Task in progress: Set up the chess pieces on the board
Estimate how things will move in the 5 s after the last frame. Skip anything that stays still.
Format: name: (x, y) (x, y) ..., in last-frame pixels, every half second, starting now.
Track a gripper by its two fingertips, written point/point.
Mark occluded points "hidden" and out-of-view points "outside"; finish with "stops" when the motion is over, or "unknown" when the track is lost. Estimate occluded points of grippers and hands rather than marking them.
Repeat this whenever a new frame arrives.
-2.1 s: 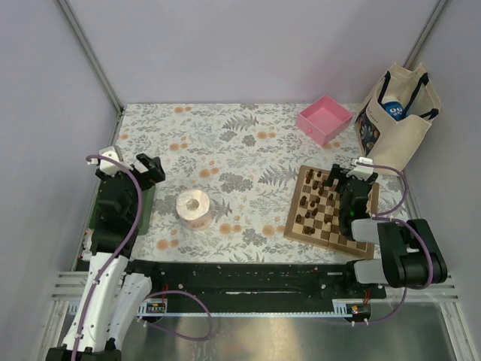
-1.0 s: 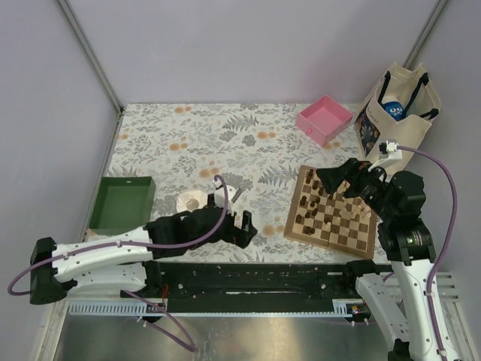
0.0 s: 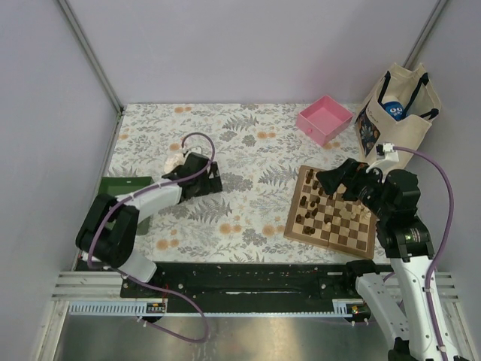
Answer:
toilet paper roll: (180, 171) (173, 154) stops
wooden chessboard: (333, 211) (333, 211) (333, 211) (333, 211) (333, 211) (332, 211) (328, 210) (314, 208) (297, 206) (289, 206) (289, 206)
dark chess piece: (315, 184) (315, 184) (315, 184) (315, 184) (315, 184) (314, 184) (310, 183) (297, 182) (279, 181) (271, 181) (271, 181)
dark chess piece: (321, 190) (321, 190) (321, 190) (321, 190) (321, 190) (320, 190) (316, 189) (302, 187) (285, 187) (277, 187) (277, 187)
dark chess piece: (314, 212) (314, 212) (314, 212) (314, 212) (314, 212) (313, 212) (309, 210) (296, 209) (279, 208) (271, 208) (271, 208)
dark chess piece: (307, 229) (307, 229) (307, 229) (307, 229) (307, 229) (305, 229) (301, 228) (288, 227) (271, 226) (262, 226) (262, 226)
dark chess pawn: (312, 231) (312, 231) (312, 231) (312, 231) (312, 231) (311, 230) (307, 229) (294, 228) (277, 227) (268, 227) (268, 227)
dark chess pawn: (307, 215) (307, 215) (307, 215) (307, 215) (307, 215) (306, 215) (302, 213) (290, 212) (272, 211) (264, 211) (264, 211)
robot's left gripper: (196, 192)/(219, 187) (186, 172)/(208, 165) (236, 169)/(257, 169) (254, 180)/(274, 180) (264, 190)/(283, 189) (266, 192)/(285, 190) (264, 193)/(283, 191) (252, 195)/(270, 192) (245, 200)/(263, 197) (225, 195)/(245, 191) (209, 187)/(232, 184)
robot's right gripper: (318, 173)/(338, 176) (360, 185)/(384, 201) (387, 192)/(401, 215) (380, 195)/(389, 218) (379, 196)/(382, 218) (377, 201)/(378, 215) (370, 201)/(372, 212) (358, 198)/(361, 209) (336, 195)/(340, 205) (331, 193)/(338, 204) (340, 160)/(352, 170)

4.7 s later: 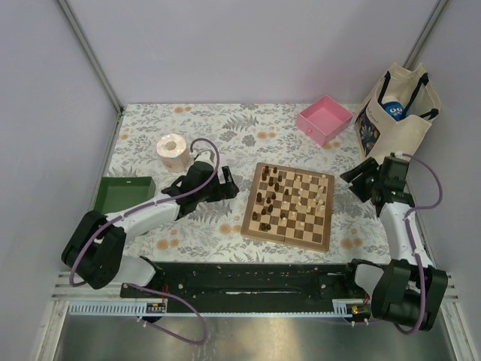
dark chess piece: (271, 181) (271, 181) (271, 181) (271, 181) (271, 181) (271, 181) (271, 181) (271, 181) (268, 182) (263, 184) (261, 185)
robot's left gripper: (216, 192)/(238, 189) (199, 186)/(223, 182) (187, 177)/(212, 173) (175, 175)/(202, 172) (162, 183)/(190, 180) stops
robot's right gripper: (341, 175)/(350, 187) (316, 162)/(331, 168) (291, 174)/(314, 177) (273, 165)/(289, 165) (267, 174)/(279, 173) (266, 178)/(276, 177) (268, 179)/(275, 178) (270, 179)/(273, 178) (267, 179)/(270, 178) (263, 180)/(266, 180) (261, 182)/(264, 182)

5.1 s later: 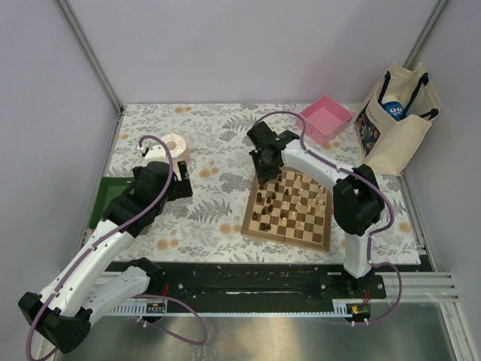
dark chess piece: (277, 187) (277, 187) (277, 187) (277, 187) (277, 187) (277, 187) (277, 187) (277, 187) (275, 186) (268, 184) (265, 184)
robot's right gripper: (261, 182)/(264, 182) (262, 187)/(265, 186) (261, 187)/(264, 187) (259, 187)/(266, 186) (261, 182)/(270, 180) (277, 180)/(285, 179) (274, 180)/(282, 180) (275, 183)/(280, 183) (275, 184)/(277, 184) (267, 180)/(270, 180) (264, 179)/(267, 179)

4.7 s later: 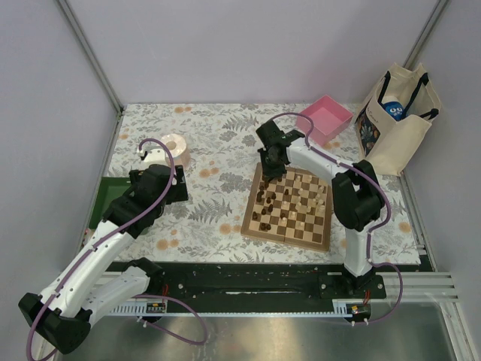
dark chess piece: (271, 208) (271, 208) (271, 208) (271, 208) (271, 208) (271, 208) (271, 208) (270, 199) (262, 202) (258, 206) (259, 208)
robot's right gripper: (266, 181)/(269, 180) (264, 180)/(266, 180) (261, 179)/(268, 179) (268, 172)/(278, 171) (270, 196)/(281, 195) (267, 204)/(276, 203) (270, 206)/(273, 206) (270, 197)/(273, 197) (259, 202)/(262, 202) stops

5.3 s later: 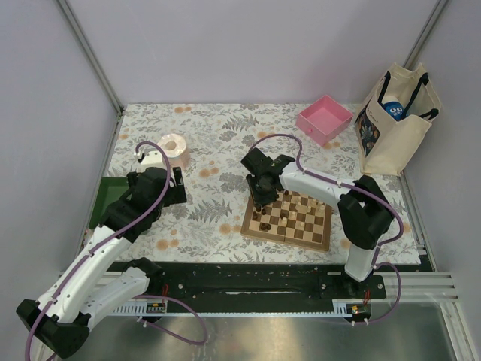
robot's right gripper: (257, 206)/(262, 205) (257, 202)/(264, 200) (263, 206)/(272, 204) (261, 220)/(270, 217) (260, 224)/(268, 221) (260, 224)/(266, 222) (261, 224)/(265, 222) (258, 222)/(261, 221) (254, 221)/(257, 219) (252, 221)/(257, 220) (251, 219)/(259, 216)

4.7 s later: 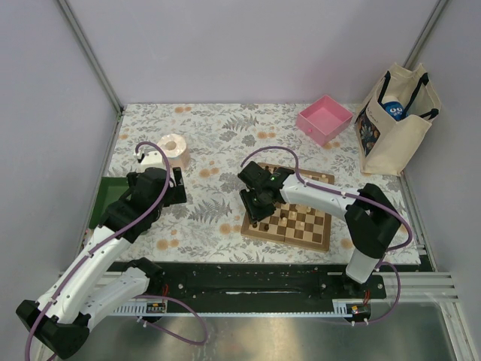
robot's right gripper: (251, 222)/(258, 219) (256, 212)/(264, 210) (265, 223)/(272, 220) (266, 225)/(269, 224) (262, 225)/(265, 224) (260, 225)/(267, 223) (263, 216)/(270, 214) (262, 211)/(269, 209) stops

